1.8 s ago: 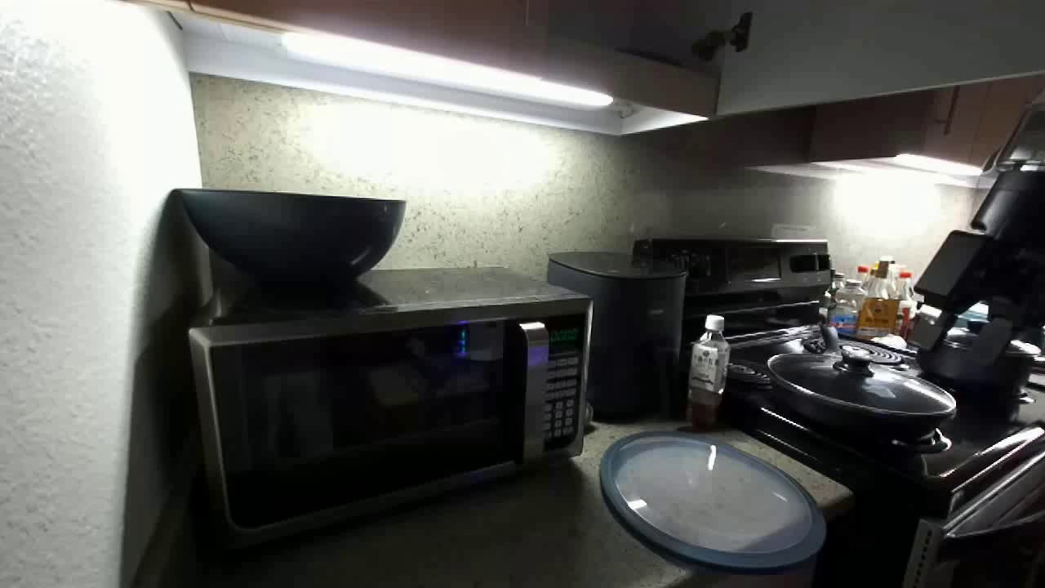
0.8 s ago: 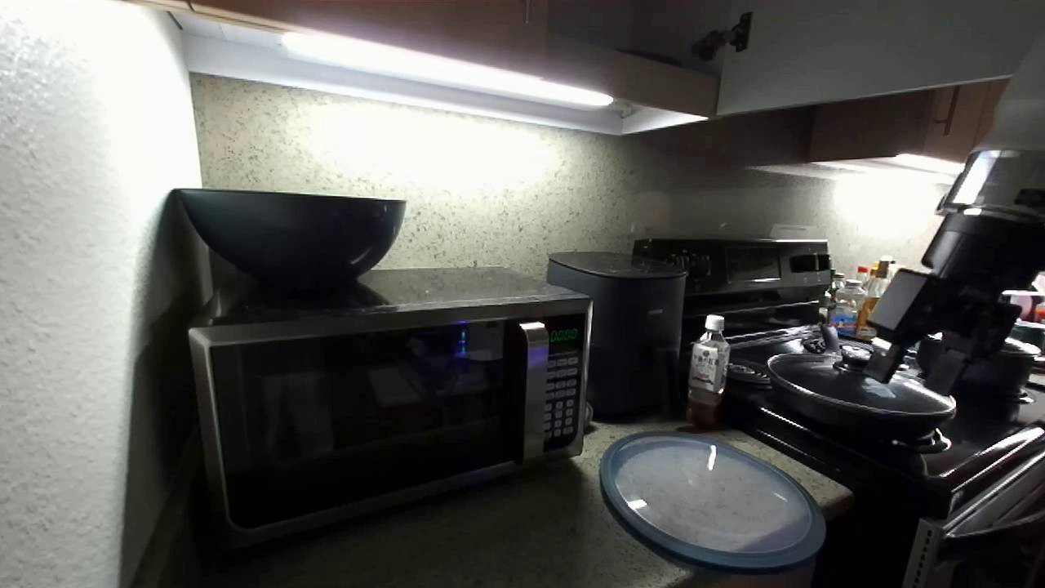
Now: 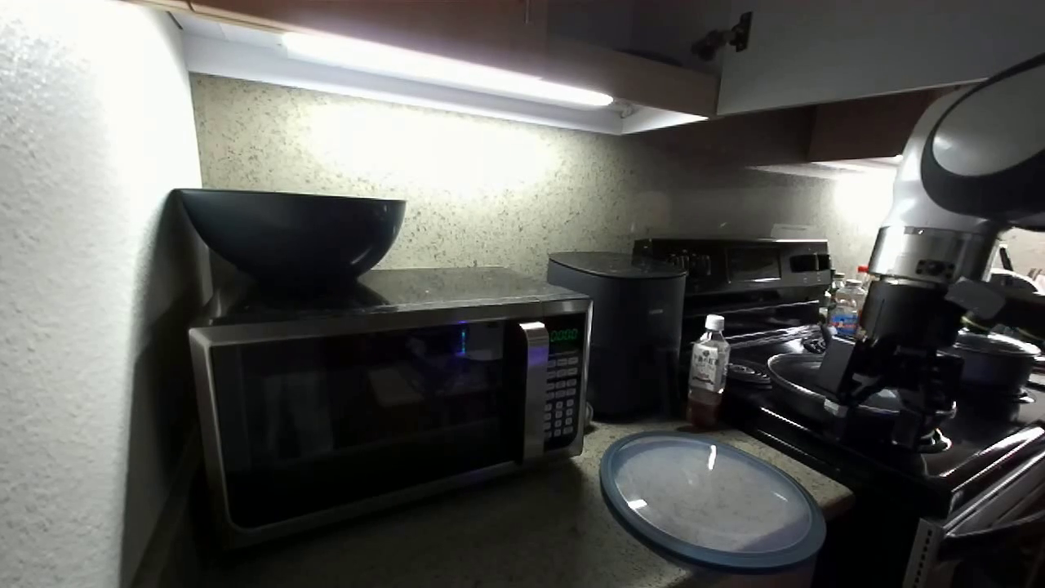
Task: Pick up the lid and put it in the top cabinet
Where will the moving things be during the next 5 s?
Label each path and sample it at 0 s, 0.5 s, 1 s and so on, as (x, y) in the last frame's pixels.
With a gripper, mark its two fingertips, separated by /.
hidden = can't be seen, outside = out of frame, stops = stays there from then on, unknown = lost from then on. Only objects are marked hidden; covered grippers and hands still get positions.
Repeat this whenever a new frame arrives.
round translucent lid with blue rim: (712, 500) (712, 500) (712, 500) (712, 500) (712, 500) (713, 501) (713, 501) (707, 499) (698, 495) (690, 491) (683, 488)
black two-finger robot gripper: (838, 421)/(905, 448) (819, 484)/(895, 498) (803, 522)/(886, 529) (784, 527)/(870, 542) (759, 534)/(849, 563) (752, 541)/(837, 576) (741, 535)/(820, 579) (727, 527)/(801, 577) (714, 526)/(780, 581) (716, 532)/(758, 577) (736, 542)/(740, 566)

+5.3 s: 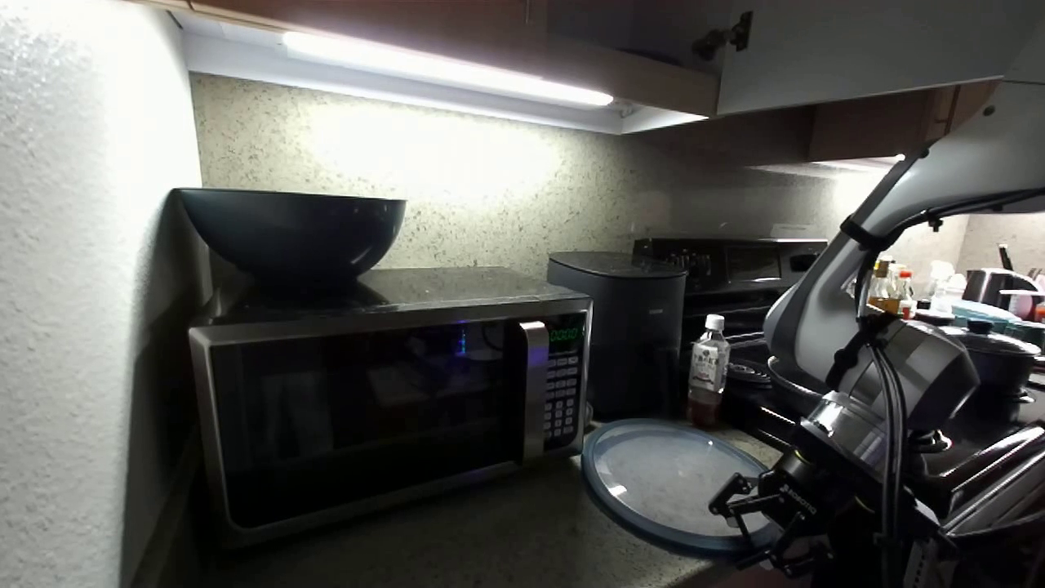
round translucent lid with blue rim: (684, 487) (686, 485) (680, 481) (679, 478) (679, 477) (674, 475) (665, 470) (665, 462) (667, 459) (688, 457) (780, 456)
black two-finger robot gripper: (751, 547)/(740, 565) (745, 544)/(756, 565) (731, 529)/(780, 579) (721, 505)/(785, 570) (711, 485)/(771, 551) (696, 469)/(748, 537) (676, 454)/(715, 526) (670, 444)/(701, 519) (676, 454)/(702, 507) (713, 456)/(721, 472) (823, 418)/(830, 432)

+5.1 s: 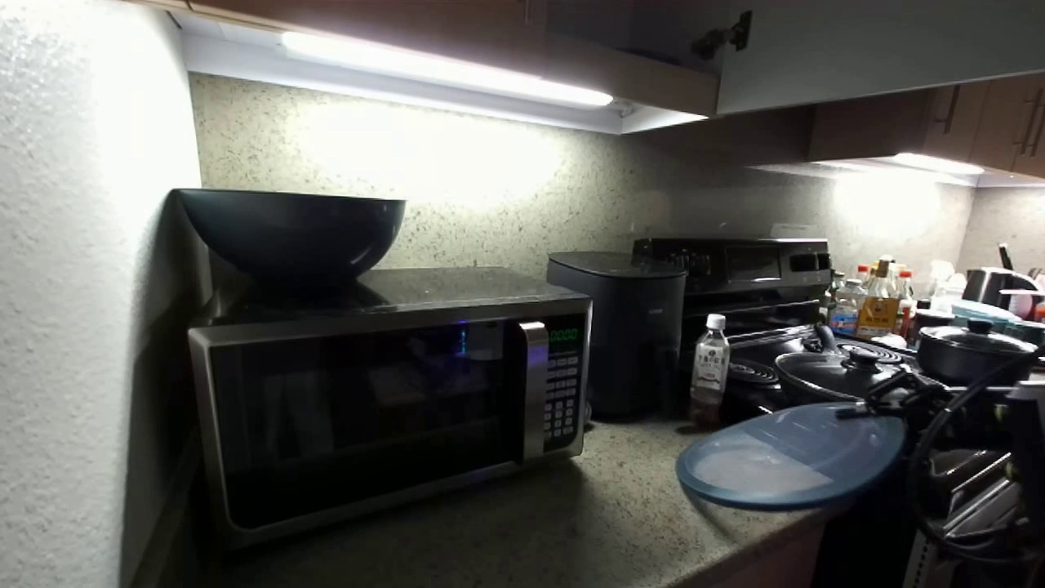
round translucent lid with blue rim: (792, 456) (914, 511) (984, 533) (946, 523) (920, 520) (933, 530) (896, 543) (870, 524) (868, 472) (863, 464) (846, 448)
black two-finger robot gripper: (838, 413)/(844, 426) (965, 464)/(972, 475) outside (957, 469)/(963, 479) (967, 466)/(973, 474) (982, 461)/(988, 468) (937, 471)/(945, 477) (915, 448)/(923, 454) (928, 393)/(936, 399) (924, 382)/(932, 388) (907, 362)/(915, 367)

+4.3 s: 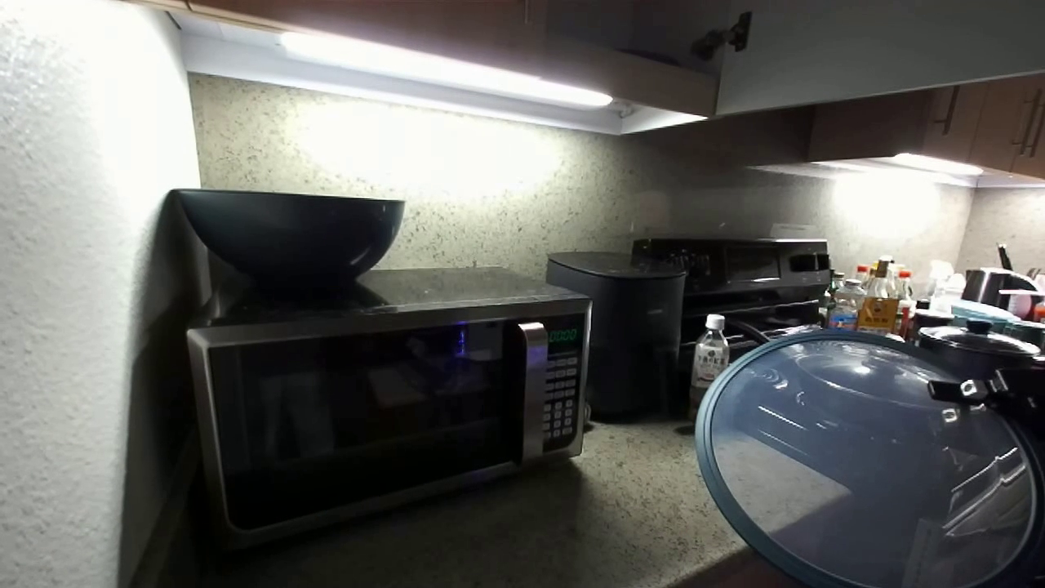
round translucent lid with blue rim: (869, 469) (852, 453) (835, 437) (823, 432) (815, 434) (792, 371) (764, 285) (736, 199) (723, 72) (716, 24) (700, 13)
black two-finger robot gripper: (929, 389)/(937, 395) (913, 368)/(921, 374) (896, 348)/(905, 353) (889, 329)/(881, 339) (888, 310)/(852, 329) (874, 257)/(836, 282) (855, 191)/(825, 222) (837, 124)/(814, 161) (838, 30)/(812, 62) (832, 1)/(808, 26) (805, 0)/(785, 15)

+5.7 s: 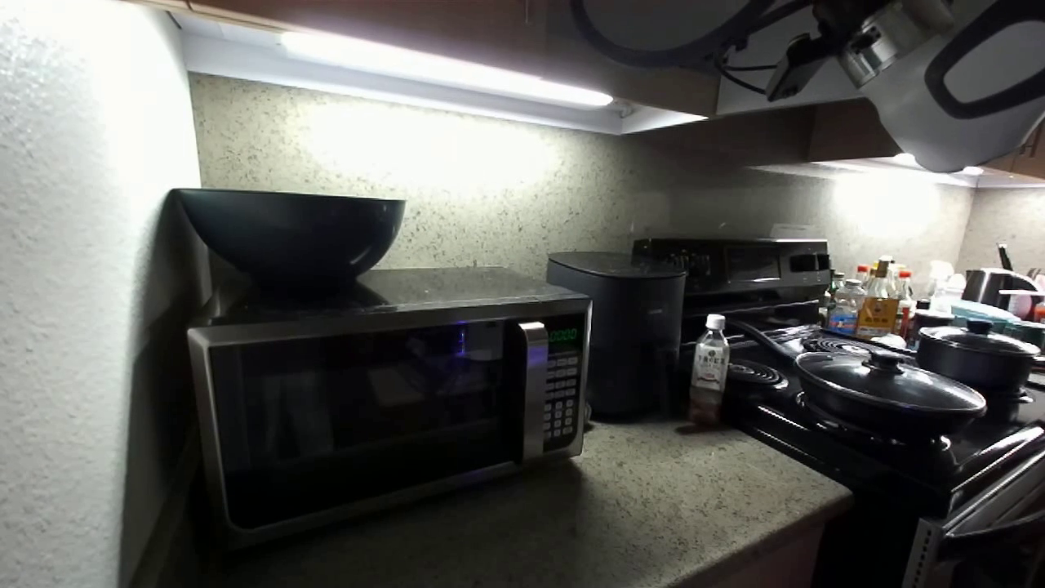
round translucent lid with blue rim: (674, 3) hidden hidden hidden (633, 0) (613, 1) (589, 2) (567, 3) (563, 3) (569, 6) (581, 7)

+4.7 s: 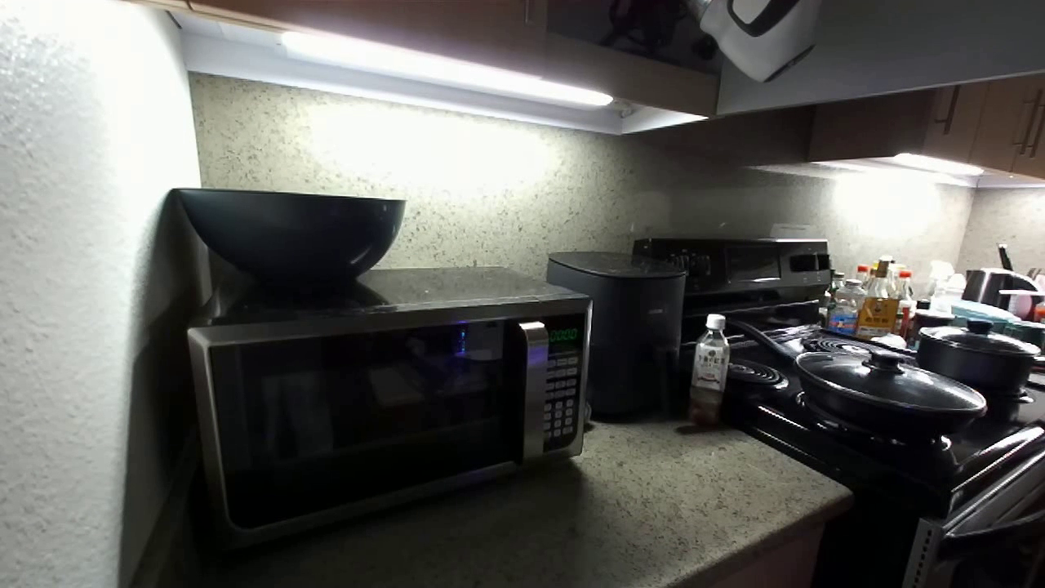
round translucent lid with blue rim: (572, 8) (585, 7) (602, 11) (624, 31) (645, 42) (647, 30) (674, 12) (645, 6) (610, 3) (582, 3) (584, 5)
black two-finger robot gripper: outside outside outside (640, 0)/(647, 34) (643, 0)/(655, 44) (698, 0)/(713, 8) outside outside outside outside outside

